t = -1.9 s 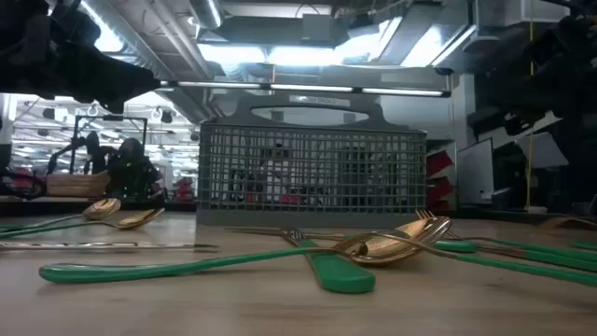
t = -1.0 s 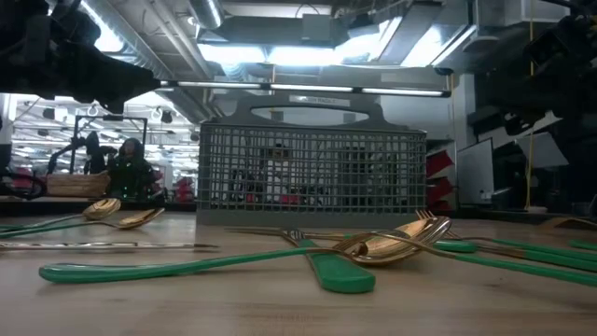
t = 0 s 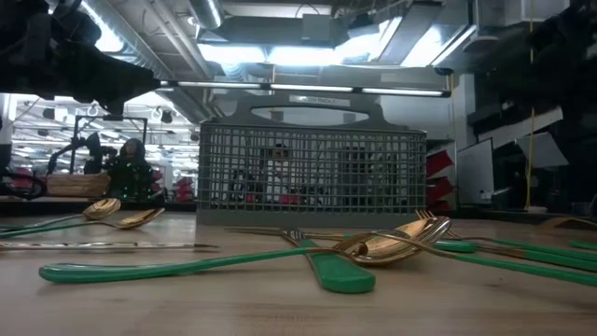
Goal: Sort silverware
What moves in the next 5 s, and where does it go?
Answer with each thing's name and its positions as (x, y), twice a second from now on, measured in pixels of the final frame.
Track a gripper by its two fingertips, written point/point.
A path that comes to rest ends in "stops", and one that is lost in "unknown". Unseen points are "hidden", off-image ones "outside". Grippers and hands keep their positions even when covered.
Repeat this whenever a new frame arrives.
green-handled gold fork: (583, 225) (583, 225) (583, 225) (583, 225) (583, 225) (583, 225) (579, 225) (570, 219) (537, 167) (475, 99) (402, 87)
robot's right gripper: (478, 76)/(475, 80) (483, 17)/(479, 22) (465, 47)/(464, 52) (486, 125)/(489, 132) (564, 173)/(571, 174) (583, 208)/(593, 203) (582, 236)/(595, 229) (583, 240)/(584, 240) (513, 178)/(513, 178) (377, 57)/(377, 57) (364, 57)/(364, 57)

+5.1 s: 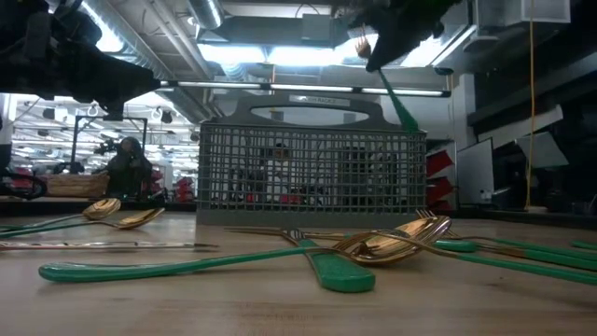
green-handled gold fork: (387, 85) (384, 121) (381, 148) (381, 157) stops
large green-handled gold spoon: (58, 219) (58, 219) (58, 219) (58, 219) (58, 219) (58, 219) (57, 219) (60, 217) (95, 174) (170, 80) (221, 70)
robot's left gripper: (157, 83)/(150, 76) (157, 84)/(151, 76) (132, 95)/(128, 84) (100, 138)/(102, 122) (35, 192)/(51, 181) (62, 206)/(78, 201) (67, 224)/(84, 220) (65, 226)/(66, 225) (105, 191)/(106, 191) (196, 45)/(196, 45) (231, 54)/(231, 53)
robot's right gripper: (365, 69)/(365, 69) (368, 92)/(370, 91) (366, 95)/(371, 92) (367, 82)/(369, 80) (381, 62)/(381, 61) (394, 70)/(393, 67) stops

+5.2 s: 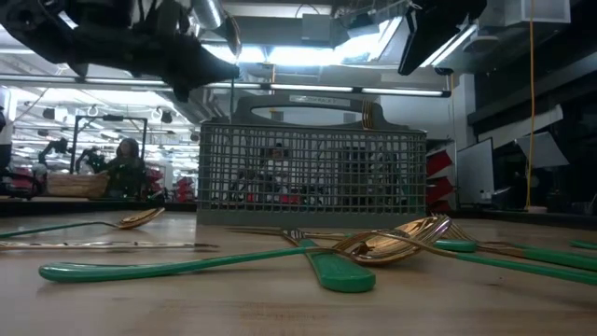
large green-handled gold spoon: (232, 92) (237, 116) (242, 142) stops
robot's left gripper: (236, 72)/(236, 71) (237, 85)/(237, 79) (204, 36)/(198, 15) (106, 65)/(111, 38) (72, 138)/(82, 116) (97, 204)/(103, 197) (103, 212)/(107, 207) (102, 212)/(107, 207) (103, 212)/(108, 207) (103, 212)/(108, 207) (151, 175)/(154, 162)
robot's right gripper: (398, 71)/(396, 71) (398, 71)/(396, 71) (400, 72)/(398, 72) (400, 72)/(398, 72) (393, 68)/(391, 68) (439, 55)/(439, 61) (543, 109)/(546, 116) outside outside outside outside

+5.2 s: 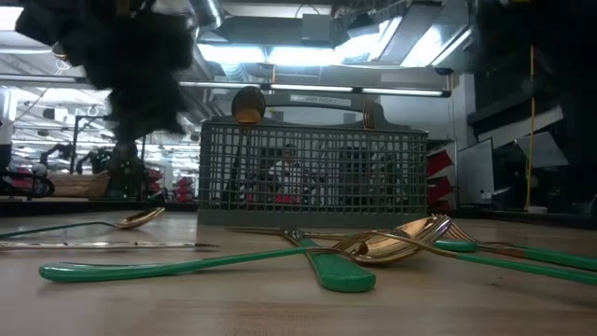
small green-handled gold spoon: hidden hidden (315, 35) hidden hidden hidden hidden hidden hidden (240, 6) (242, 9)
robot's left gripper: (187, 127)/(187, 107) (243, 59)/(241, 35) (252, 48)/(252, 32) (273, 18)/(277, 6) outside outside outside outside (233, 21)/(233, 21) (237, 24)/(237, 24) (234, 32)/(234, 32)
robot's right gripper: (559, 157)/(559, 158) (360, 61)/(360, 61) outside outside outside outside outside outside outside outside outside

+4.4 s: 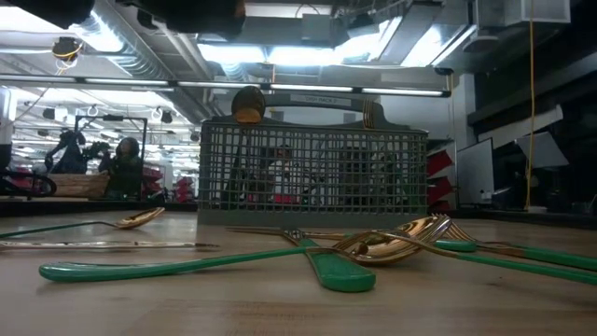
small green-handled gold spoon: (240, 6) (242, 8) (242, 13) (246, 14) (253, 7) (262, 24) (250, 56) (232, 91) (215, 126) (221, 141) (227, 155)
robot's left gripper: (235, 26)/(235, 26) (235, 31)/(236, 31) (232, 28)/(233, 28) (230, 22)/(230, 22) (221, 4)/(221, 4) outside outside (194, 22)/(194, 22) (180, 53)/(180, 54) (179, 56)/(178, 57) (183, 55)/(178, 64)
robot's right gripper: outside outside outside (274, 32)/(282, 35) (278, 14)/(286, 17) outside outside outside outside stops

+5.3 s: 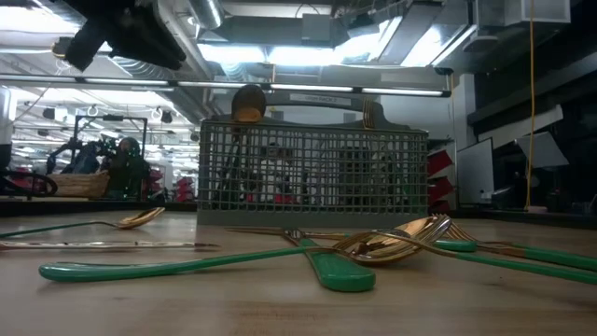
green-handled gold spoon: (82, 224) (82, 224) (82, 224) (82, 224) (86, 223) (119, 153) (190, 66) (240, 70) (255, 118) (256, 135) (252, 141)
robot's left gripper: (183, 56)/(180, 63) (133, 105)/(131, 98) (100, 189)/(98, 190) (100, 227)/(100, 231) (102, 227)/(102, 228) (151, 146)/(150, 146) (233, 14)/(233, 14) (251, 53)/(252, 53) (266, 97)/(266, 97) (259, 110)/(259, 110) (251, 116)/(253, 117)
robot's right gripper: outside outside (388, 32)/(391, 46) (448, 77)/(449, 91) (465, 83)/(464, 96) (466, 84)/(465, 97) (463, 114)/(465, 124) (478, 170)/(480, 175) (483, 201)/(485, 201) (488, 225)/(490, 223) (501, 235)/(502, 233)

